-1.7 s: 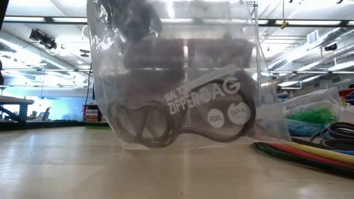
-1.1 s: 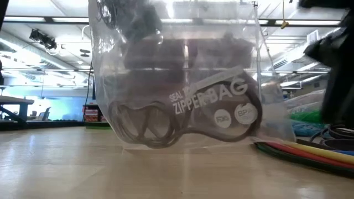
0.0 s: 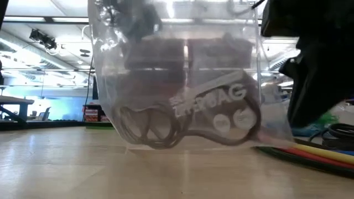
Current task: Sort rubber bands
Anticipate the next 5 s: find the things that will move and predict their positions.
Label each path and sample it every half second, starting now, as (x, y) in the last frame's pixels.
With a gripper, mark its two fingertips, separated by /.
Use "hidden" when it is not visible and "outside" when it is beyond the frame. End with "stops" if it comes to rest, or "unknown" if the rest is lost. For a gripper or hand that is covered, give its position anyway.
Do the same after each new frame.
clear plastic zipper bag: (188, 70) (188, 70) (188, 70) (188, 70) (188, 70) (186, 70) (185, 71) (185, 72) (187, 72) (177, 74) (188, 73)
black rubber band: (191, 118) (191, 118) (191, 118) (191, 118) (191, 118) (189, 120) (189, 124) (189, 126) (192, 129) (184, 135) (194, 134)
black rubber band: (339, 134) (337, 136) (336, 136) (337, 136) (337, 135) (337, 137) (336, 137) (323, 87) hidden hidden hidden
robot's left gripper: (112, 23)/(112, 23) (112, 23)/(112, 23) (112, 23)/(112, 23) (112, 23)/(112, 23) (112, 23)/(112, 23) (112, 24)/(112, 23) (113, 25)/(113, 25) (113, 25)/(113, 25) (117, 28)/(117, 28) stops
robot's right gripper: (296, 126)/(291, 125) (345, 144)/(331, 142) (338, 158)/(335, 157) (277, 74)/(277, 74) (305, 51)/(289, 61) outside/(326, 141) outside/(340, 178) (292, 74)/(292, 74) outside outside outside

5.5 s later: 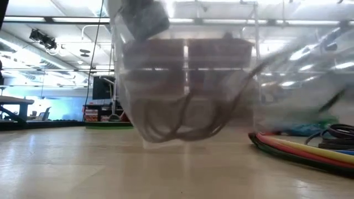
clear plastic zipper bag: (228, 65) (189, 74) (187, 75) (192, 74) (195, 74) (198, 73) (201, 72) (203, 72) (203, 72) (206, 71) (207, 70)
black rubber band: (202, 115) (184, 135) (188, 138) (195, 138) (198, 138) (201, 137) (204, 136) (206, 135) (206, 135) (210, 132) (212, 130)
black rubber band: hidden hidden hidden (171, 100) (172, 100) (173, 100) (175, 99) (176, 99) (177, 99) (179, 98) (180, 97)

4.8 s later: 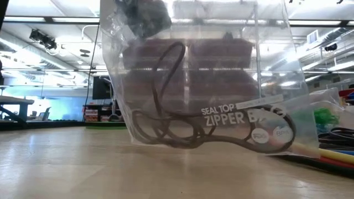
black rubber band: (212, 130) (212, 131) (212, 132) (210, 133) (208, 134) (208, 135) (208, 135) (209, 135) (207, 136) (208, 136) (212, 135)
black rubber band: (180, 97) (180, 98) (180, 98) (178, 102) (176, 106) (175, 108) (176, 108) (176, 108) (175, 108) (175, 108) (178, 107)
robot's right gripper: outside outside outside outside outside outside outside outside outside outside/(343, 109) (339, 139)/(331, 139)

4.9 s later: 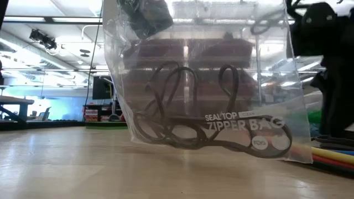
clear plastic zipper bag: (206, 72) (208, 71) (209, 71) (210, 71) (214, 69) (215, 68) (217, 68) (219, 67) (224, 65) (228, 63) (229, 63)
black rubber band: (212, 135) (213, 134) (214, 134) (216, 133) (220, 131) (221, 130) (223, 129) (225, 127) (231, 124) (236, 120) (237, 120)
black rubber band: (178, 107) (179, 107) (180, 106) (180, 106) (183, 104) (184, 104) (185, 103) (186, 102) (189, 100) (193, 98) (193, 98)
black rubber band: (201, 100) (202, 99) (204, 98) (206, 97) (211, 95) (212, 94) (214, 93) (217, 91) (223, 89) (229, 87) (230, 87)
black rubber band: (341, 140) (338, 122) (336, 104) (333, 86) (328, 76) (343, 140) (343, 140) (343, 140) (343, 140) (343, 140) hidden
robot's left gripper: (135, 13)/(135, 12) (135, 13)/(135, 13) (135, 13)/(135, 13) (136, 12)/(136, 12) (138, 10)/(138, 10) (138, 10)/(138, 10) (139, 10)/(139, 10) (139, 9)/(139, 9) (144, 6)/(144, 6) stops
robot's right gripper: (333, 133)/(325, 134) (322, 126)/(321, 126) (291, 41)/(291, 41) (317, 46)/(317, 46) (282, 14)/(282, 14) (290, 37)/(290, 39) (298, 68)/(295, 72) (296, 125)/(291, 126) (297, 153)/(293, 151) (289, 137)/(289, 137) (250, 24)/(250, 24)

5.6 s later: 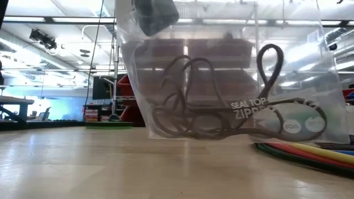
clear plastic zipper bag: (231, 62) (247, 58) (255, 55) (260, 53) (260, 53) (255, 55) stops
black rubber band: (238, 119) (252, 114) (262, 109) (268, 106) (268, 106) (259, 110) (258, 110) (260, 109) (262, 108) stops
black rubber band: (194, 98) (205, 95) (213, 92) (216, 90) (216, 90) (211, 92) (211, 93) (211, 94) stops
black rubber band: (232, 87) (248, 84) (261, 79) (267, 75) (268, 75) (262, 83) (262, 84) (264, 84) (265, 83) stops
black rubber band: hidden hidden hidden hidden hidden (235, 23) (225, 34) (213, 48) (200, 62) stops
robot's left gripper: (146, 8)/(146, 8) (160, 4)/(160, 3) (163, 2)/(163, 2) (165, 0)/(165, 0) stops
robot's right gripper: outside outside outside outside outside outside outside outside/(353, 68) outside outside outside

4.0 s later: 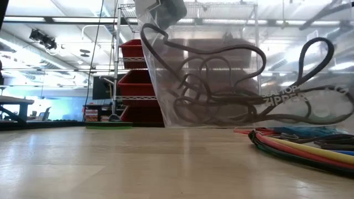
clear plastic zipper bag: (254, 55) (255, 55) (256, 55) (257, 55) (257, 55) (258, 55) (261, 52) (265, 50) (266, 49) (260, 60) (251, 80)
black rubber band: (262, 108) (263, 108) (264, 107) (264, 107) (264, 107) (265, 107) (270, 104) (275, 101) (277, 100) (271, 116) (265, 147)
black rubber band: (211, 95) (212, 95) (213, 95) (213, 95) (214, 95) (215, 95) (218, 93) (221, 91) (222, 91) (221, 104) (222, 130)
black rubber band: (265, 83) (266, 83) (267, 82) (268, 82) (268, 82) (268, 83) (274, 79) (279, 75) (281, 73) (281, 91) (283, 125)
black rubber band: (200, 62) (201, 62) (202, 62) (203, 62) (203, 63) (204, 64) (209, 61) (212, 58) (213, 58) (217, 77) (230, 115)
robot's left gripper: outside outside (165, 0)/outside (165, 0)/outside outside outside outside outside outside outside (163, 45)/(162, 45)

